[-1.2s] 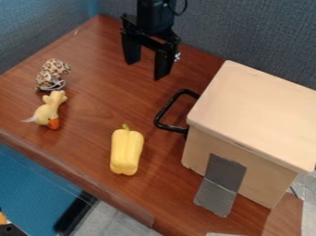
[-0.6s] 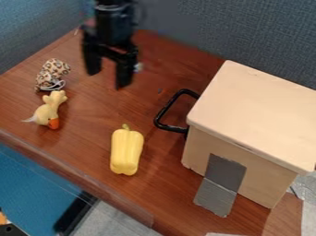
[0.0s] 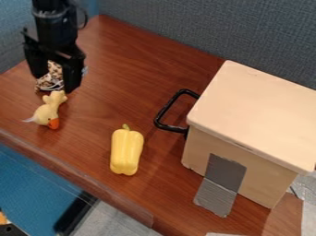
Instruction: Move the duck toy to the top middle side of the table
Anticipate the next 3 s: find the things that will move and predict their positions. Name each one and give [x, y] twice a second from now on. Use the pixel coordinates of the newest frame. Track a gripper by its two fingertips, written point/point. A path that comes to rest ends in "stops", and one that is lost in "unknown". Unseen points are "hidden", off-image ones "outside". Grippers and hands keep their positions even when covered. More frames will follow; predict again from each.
yellow plush duck: [49, 111] [49, 111] [49, 112] [76, 96] [121, 70] [138, 66] [137, 74]
black robot gripper: [40, 77]/[70, 92] [33, 95]/[58, 110] [41, 103]/[54, 112] [71, 91]/[79, 97] [116, 65]/[124, 70] [133, 61]/[141, 66] [131, 68]/[140, 74]

